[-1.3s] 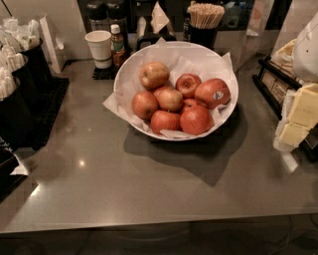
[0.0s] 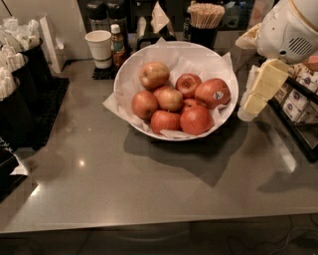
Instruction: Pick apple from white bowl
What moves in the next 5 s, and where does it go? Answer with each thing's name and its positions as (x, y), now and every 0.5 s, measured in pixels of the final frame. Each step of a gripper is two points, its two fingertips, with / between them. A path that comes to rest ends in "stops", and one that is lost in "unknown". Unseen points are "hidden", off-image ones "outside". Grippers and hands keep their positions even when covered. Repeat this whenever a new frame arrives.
red apple with sticker: (213, 94) (213, 94) (213, 94) (213, 94) (213, 94) (213, 94) (213, 94) (212, 93) (211, 92) (213, 89) (220, 80)
robot gripper with yellow fingers: (244, 117)/(238, 43) (236, 113)/(231, 46) (228, 109)/(224, 48) (220, 106)/(218, 51) (215, 107)/(214, 56) (212, 108)/(212, 61) (212, 111)/(214, 65) (210, 109)/(213, 71) (207, 108)/(212, 75) (208, 105)/(212, 74) (216, 98)/(217, 64)

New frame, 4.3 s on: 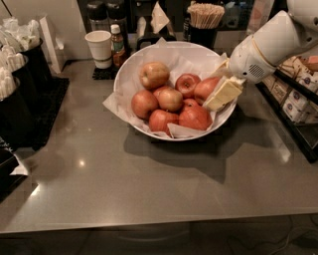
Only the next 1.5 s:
red apple with sticker: (211, 92) (218, 83) (225, 74) (230, 68)
robot gripper with yellow fingers: (206, 107)/(211, 77) (213, 101)/(215, 67) (221, 94)/(220, 58) (226, 90)/(223, 52)

